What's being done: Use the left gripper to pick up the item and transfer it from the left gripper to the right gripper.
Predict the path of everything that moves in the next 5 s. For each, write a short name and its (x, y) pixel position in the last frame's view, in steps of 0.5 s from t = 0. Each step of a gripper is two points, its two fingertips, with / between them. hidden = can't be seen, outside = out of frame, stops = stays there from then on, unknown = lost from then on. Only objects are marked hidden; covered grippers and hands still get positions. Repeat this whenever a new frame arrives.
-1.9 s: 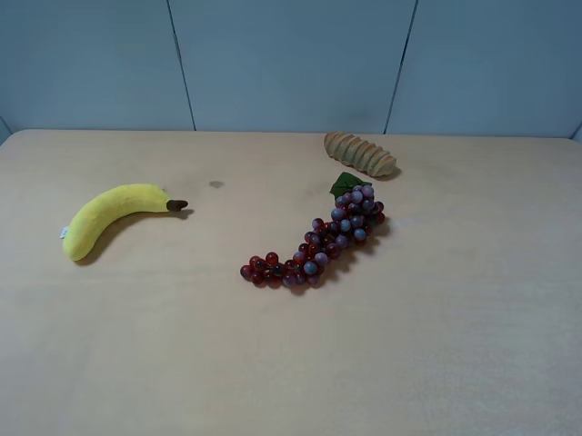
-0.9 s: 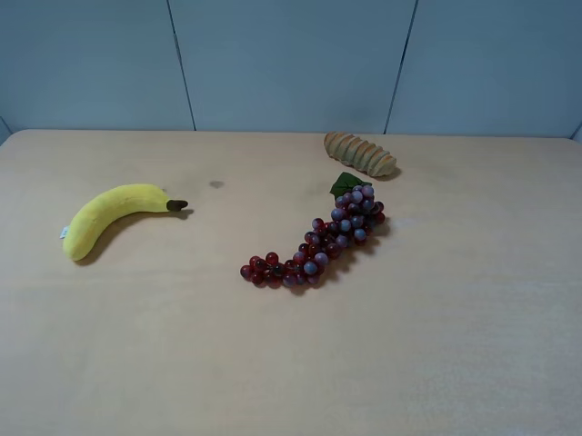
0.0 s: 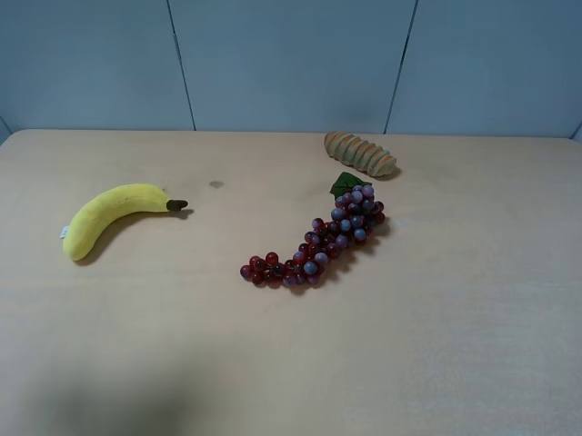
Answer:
yellow plush banana: (116, 209) (116, 209) (116, 209) (116, 209) (117, 206) (117, 183) (131, 117) (222, 120) (299, 171) (327, 191) (331, 194)
left gripper: outside (31, 224)/(0, 212) (78, 232)/(0, 216) (93, 240)/(36, 228) (102, 243)/(65, 233) (93, 218)/(67, 207) (105, 161)/(77, 146) (186, 159)/(166, 143) (246, 197)/(233, 179) (258, 219)/(250, 198) (260, 223)/(253, 202)

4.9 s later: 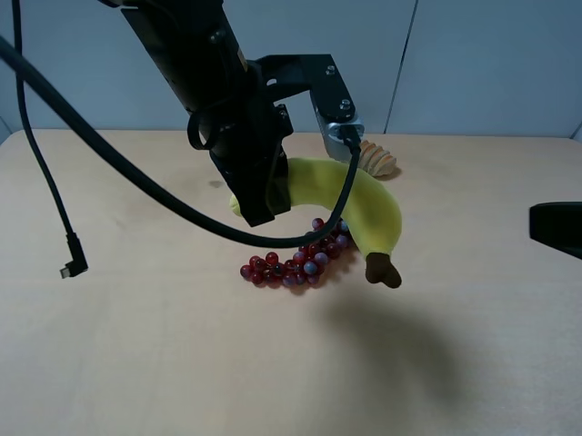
yellow plush banana: (331, 194) (331, 194) (332, 192) (333, 189) (326, 183) (322, 178) (320, 177) (318, 176) (318, 176) (318, 176) (318, 169)
left gripper: (260, 223)/(253, 202) (261, 223)/(253, 201) (262, 222)/(254, 200) (264, 222)/(256, 200) (283, 226)/(245, 208) (277, 218)/(227, 200) (207, 210)/(131, 193) (116, 204)/(5, 189) outside outside outside
right gripper: (530, 223)/(580, 168) (424, 239)/(475, 179) (353, 246)/(403, 184) (333, 238)/(385, 181) (344, 218)/(371, 190) (347, 208)/(367, 190) (346, 206)/(366, 189) (346, 205)/(366, 188) (346, 205)/(366, 188) (346, 205)/(366, 187) (346, 199)/(366, 182)

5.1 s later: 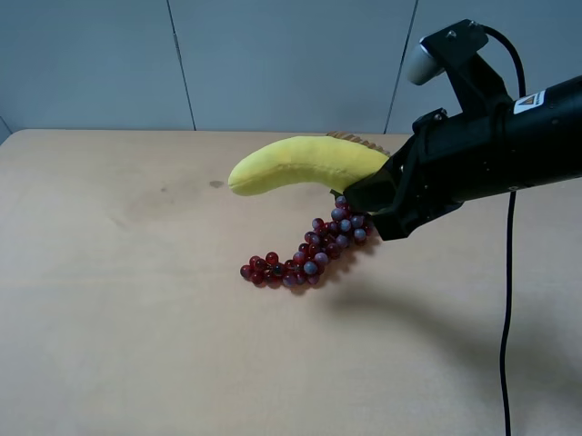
yellow plush banana: (318, 166) (323, 162) (371, 166) (428, 171) (486, 176) (489, 204) (492, 217) (494, 227) stops
right gripper: (346, 197)/(366, 180) (348, 194)/(368, 176) (386, 190)/(404, 181) (433, 185)/(448, 187) (479, 180)/(492, 193) (478, 203)/(494, 221) (473, 221)/(515, 232) (484, 229)/(554, 235) (500, 222)/(577, 229) outside outside

